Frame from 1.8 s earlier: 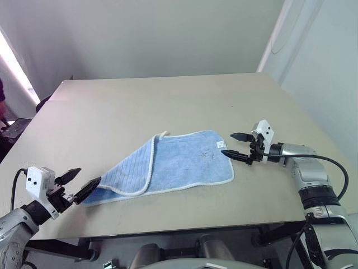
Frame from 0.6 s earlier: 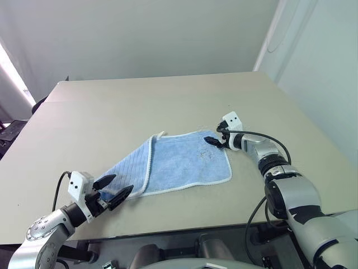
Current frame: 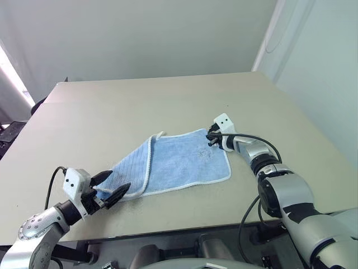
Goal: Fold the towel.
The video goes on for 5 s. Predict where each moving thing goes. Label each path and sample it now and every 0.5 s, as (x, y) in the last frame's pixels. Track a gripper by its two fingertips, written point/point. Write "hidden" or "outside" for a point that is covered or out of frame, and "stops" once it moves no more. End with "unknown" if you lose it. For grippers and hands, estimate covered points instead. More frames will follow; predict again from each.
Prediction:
light blue towel: (168, 165) (167, 164) (167, 164) (157, 161) (153, 119) (161, 109) (165, 142) (165, 169) (167, 167) stops
left gripper: (113, 171)/(131, 183) (125, 178)/(141, 194) (132, 182)/(137, 187) (108, 149)/(110, 151) (82, 97)/(84, 97) (80, 102)/(83, 103) (81, 147)/(83, 148) (79, 176)/(81, 177) (91, 157)/(93, 158) (97, 149)/(104, 153) (93, 138)/(107, 146)
right gripper: (208, 134)/(206, 136) (207, 134)/(205, 136) (208, 134)/(206, 136) (210, 125)/(207, 126) (220, 90)/(218, 91) (231, 85)/(228, 86) (236, 124)/(232, 125) (240, 158)/(236, 159) (238, 155)/(235, 156) (238, 146)/(227, 151) (244, 140)/(228, 144)

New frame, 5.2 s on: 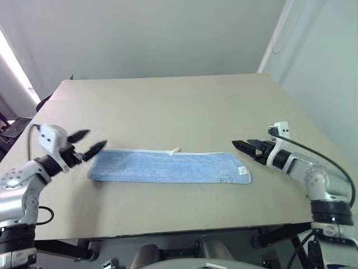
light blue towel: (169, 167) (169, 167) (169, 167) (168, 166) (177, 166) (201, 166) (182, 169) (177, 169) stops
left gripper: (90, 131)/(107, 141) (120, 145)/(134, 157) (149, 160)/(161, 173) (148, 157)/(159, 171) (143, 155)/(154, 168) (134, 152)/(147, 163) (134, 155)/(147, 166) (134, 154)/(147, 165) (130, 154)/(143, 164) (125, 154)/(139, 163) (120, 154)/(134, 162)
right gripper: (247, 140)/(232, 141) (248, 161)/(238, 157) (249, 183)/(244, 173) (238, 174)/(232, 166) (244, 167)/(241, 165) (272, 163)/(270, 161) (224, 166)/(222, 165) (196, 171)/(194, 171) (194, 168)/(190, 172) (191, 163)/(185, 174) (188, 157)/(181, 175)

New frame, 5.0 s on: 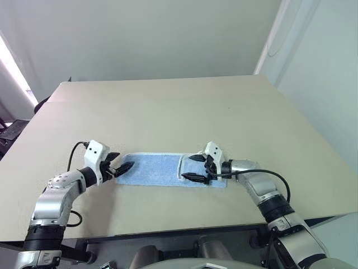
light blue towel: (175, 170) (175, 170) (175, 170) (180, 170) (169, 171) (150, 172) (143, 172) (145, 171) stops
left gripper: (120, 154)/(134, 162) (124, 165)/(132, 167) (130, 175)/(136, 171) (137, 179)/(142, 176) (134, 177)/(137, 176) (126, 173)/(129, 171) (136, 170)/(139, 170) (136, 159)/(143, 167) (137, 149)/(147, 163) (138, 146)/(149, 163) (137, 153)/(147, 171)
right gripper: (188, 157)/(181, 175) (186, 149)/(179, 160) (186, 144)/(179, 150) (188, 145)/(179, 151) (191, 145)/(182, 150) (196, 145)/(187, 151) (204, 144)/(195, 149) (203, 145)/(194, 150) (203, 145)/(193, 151) (200, 150)/(191, 154) (192, 161)/(186, 162)

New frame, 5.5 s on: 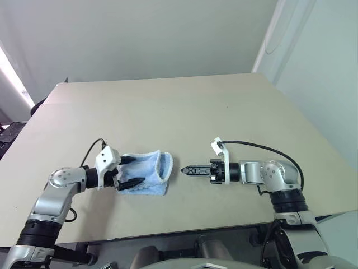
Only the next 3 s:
light blue towel: (145, 173) (145, 174) (144, 174) (144, 174) (145, 167) (149, 151) (154, 136)
left gripper: (136, 159)/(145, 179) (128, 161)/(138, 182) (126, 162)/(136, 183) (124, 161)/(135, 183) (116, 163)/(128, 182) (101, 170)/(117, 185) (86, 176)/(105, 187)
right gripper: (183, 171)/(180, 170) (172, 175)/(166, 167) (159, 184)/(149, 173) (159, 181)/(153, 173) (157, 172)/(153, 170) (159, 156)/(155, 152) (161, 139)/(157, 135)

